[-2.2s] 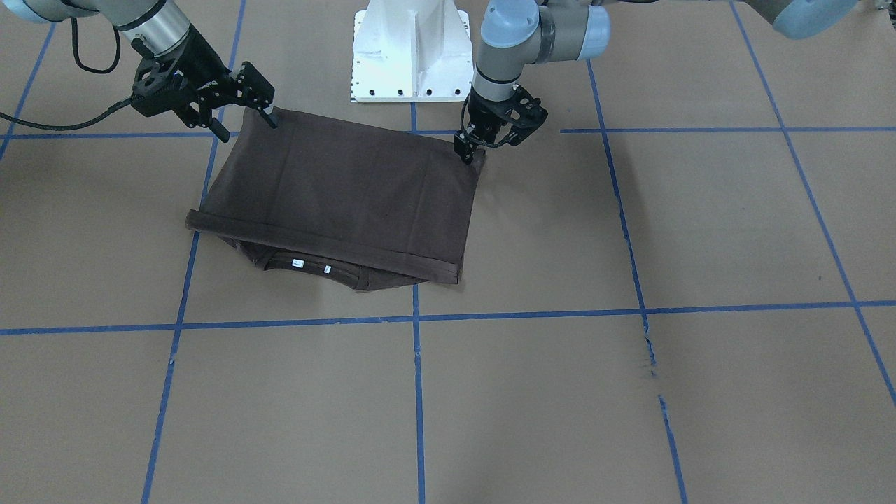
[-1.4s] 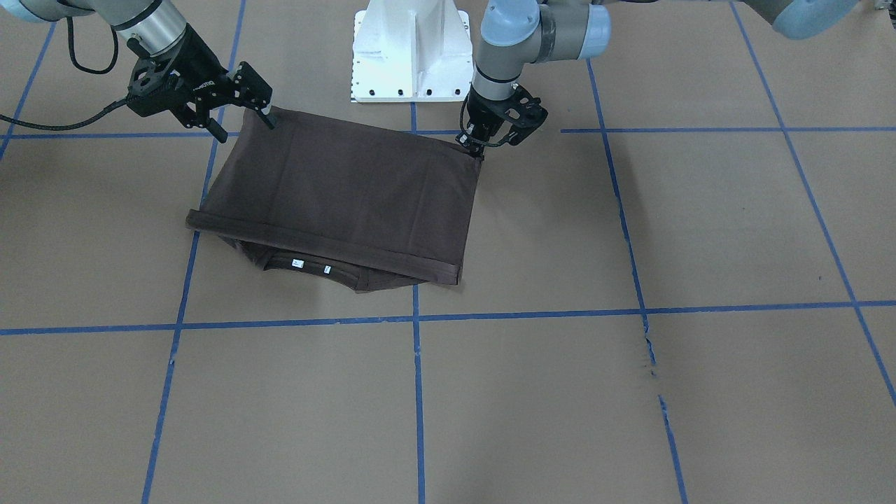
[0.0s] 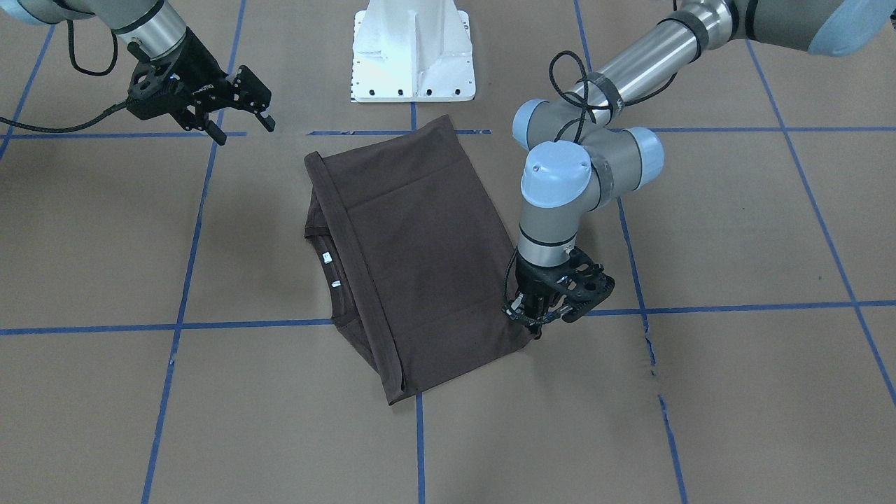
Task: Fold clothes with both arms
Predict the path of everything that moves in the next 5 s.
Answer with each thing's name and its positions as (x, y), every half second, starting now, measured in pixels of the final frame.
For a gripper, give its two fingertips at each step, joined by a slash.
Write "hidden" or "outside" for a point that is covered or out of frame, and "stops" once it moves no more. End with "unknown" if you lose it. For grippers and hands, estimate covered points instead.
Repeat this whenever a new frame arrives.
dark brown T-shirt: (416, 259) (416, 269) (416, 278) (416, 283) stops
robot's left gripper: (535, 325)/(535, 325) (502, 374)/(501, 374) (494, 393)/(487, 396) (535, 382)/(487, 403) (579, 299)/(528, 315) (569, 237)/(518, 248) (569, 230)/(519, 240) stops
robot's right gripper: (273, 130)/(228, 143) (273, 132)/(228, 144) (273, 132)/(228, 145) (282, 142)/(236, 153) (321, 162)/(272, 167) (366, 167)/(319, 168) (368, 167)/(323, 167) (361, 163)/(316, 162) (356, 163)/(312, 162) (350, 166)/(305, 164) (337, 170)/(291, 168)

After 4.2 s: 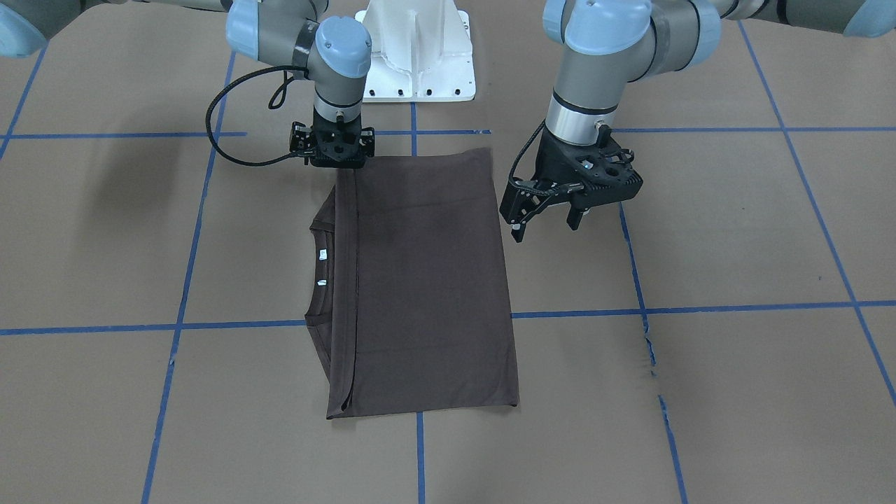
robot's left gripper: (569, 229)/(519, 240) (568, 229)/(518, 239) (565, 228)/(515, 238) (563, 227)/(513, 237) (546, 210)/(502, 222) (502, 168)/(467, 183) (492, 152)/(459, 167) (493, 152)/(463, 167) (485, 158)/(473, 164) (481, 152)/(480, 152) (479, 148)/(478, 148)
robot's right gripper: (354, 164)/(309, 162) (345, 168)/(299, 167) (327, 170)/(281, 167) (315, 167)/(268, 164) (343, 164)/(293, 167) (355, 160)/(304, 166) (354, 160)/(303, 167) (352, 161)/(301, 168) (352, 162)/(301, 168) (350, 162)/(299, 168) (354, 161)/(305, 160)

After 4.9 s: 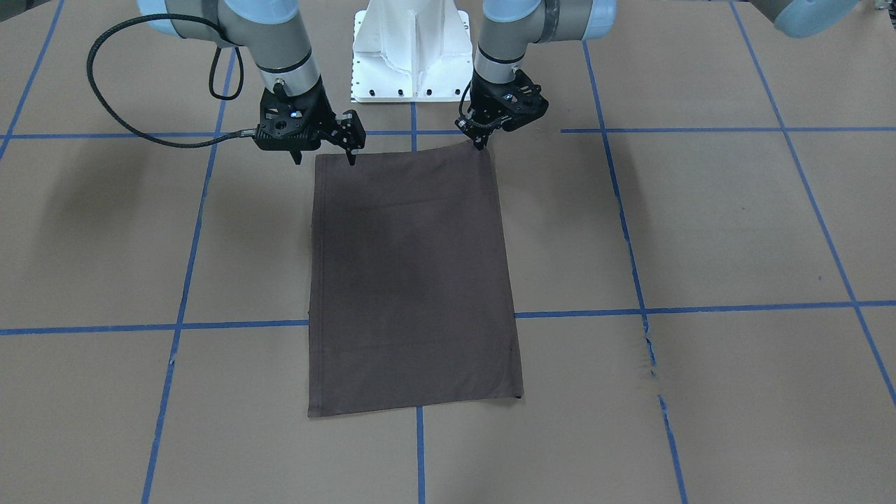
dark brown T-shirt: (412, 281) (412, 281) (412, 281) (412, 281) (412, 281) (412, 281) (412, 281) (413, 280) (420, 256) (428, 230) (433, 221)
robot's left gripper: (479, 148)/(478, 148) (479, 147)/(478, 148) (478, 147)/(477, 148) (478, 147)/(477, 148) (477, 147)/(477, 147) (478, 147)/(477, 147) (478, 147)/(477, 147) (477, 146)/(476, 147) (476, 145)/(475, 146) (466, 105)/(465, 105) (461, 61)/(461, 62)
robot's right gripper: (351, 163)/(301, 164) (373, 161)/(331, 152) (365, 176)/(326, 162) (356, 176)/(318, 162) (356, 174)/(319, 161) (357, 173)/(323, 161) (361, 171)/(329, 160) (357, 171)/(339, 165) (355, 170)/(353, 169) (355, 154)/(352, 154) (351, 115)/(349, 115)

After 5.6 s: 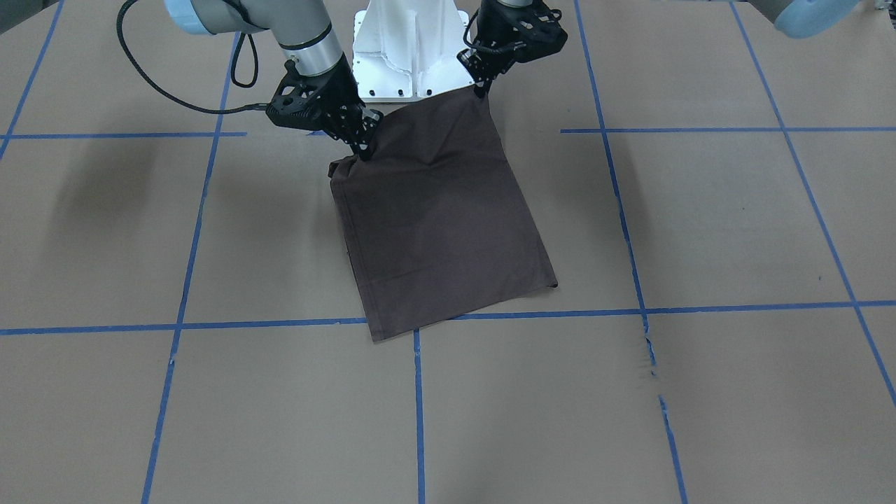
dark brown T-shirt: (440, 218) (447, 240) (448, 249) stops
robot's left gripper: (480, 97)/(479, 98) (520, 194)/(520, 194) (574, 289)/(549, 301) (622, 297)/(578, 314) (702, 311)/(652, 324) (745, 317)/(693, 330) (757, 318)/(704, 331) (761, 318)/(708, 332) stops
robot's right gripper: (367, 154)/(364, 154) (392, 245)/(389, 244) (390, 338)/(358, 329) (394, 341)/(342, 330) (407, 289)/(354, 280) (421, 255)/(370, 256) (437, 275)/(388, 280) (437, 328)/(386, 336) (443, 336)/(390, 347) (437, 294)/(385, 302) (418, 288)/(369, 295)

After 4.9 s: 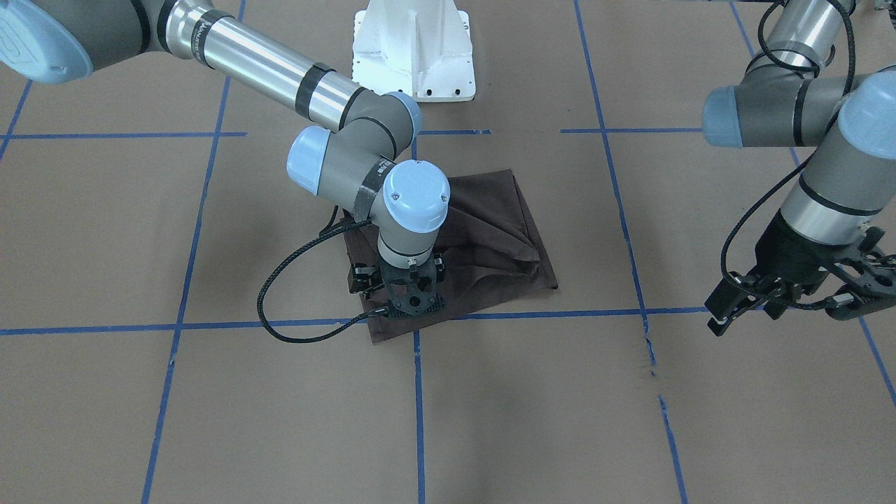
robot's left gripper: (767, 316)/(715, 330) (763, 313)/(711, 327) (761, 313)/(709, 327) (688, 299)/(639, 309) (562, 275)/(522, 285) (535, 285)/(505, 294) (546, 283)/(518, 292) (544, 269)/(516, 278) (539, 265)/(513, 273) (528, 271)/(524, 272) (550, 287)/(549, 287)
robot's right gripper: (421, 287)/(371, 294) (400, 307)/(350, 316) (380, 343)/(328, 355) (414, 321)/(358, 333) (403, 319)/(345, 329) (399, 321)/(340, 331) (395, 322)/(337, 330) (390, 322)/(332, 330) (388, 322)/(330, 330) stops

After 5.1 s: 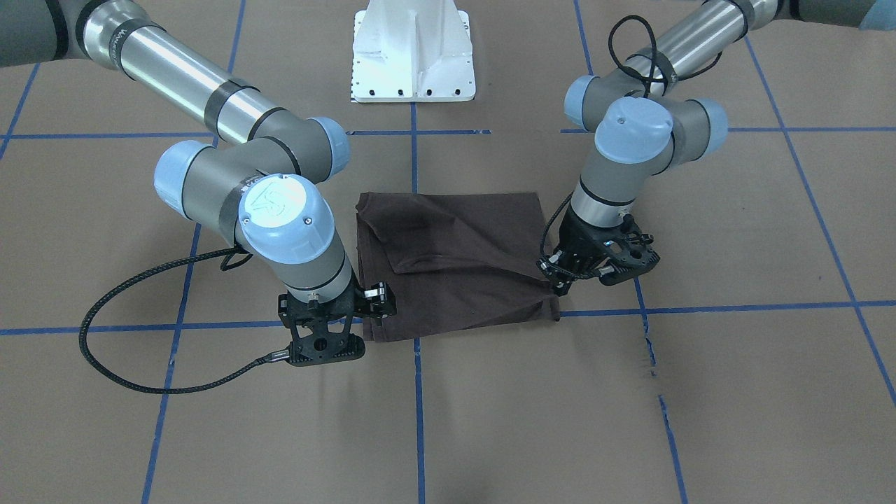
dark brown T-shirt: (455, 263) (467, 269) (479, 276) stops
robot's left gripper: (557, 291)/(556, 292) (592, 315)/(590, 316) (624, 320)/(586, 333) (630, 317)/(585, 332) stops
robot's right gripper: (381, 321)/(323, 329) (376, 317)/(319, 325) (395, 305)/(340, 313) (421, 288)/(374, 294) (437, 280)/(400, 286) (442, 285)/(418, 289) (444, 283)/(423, 287) (436, 286)/(431, 286) (435, 287)/(433, 288) (435, 289)/(430, 290) (443, 287)/(423, 291)

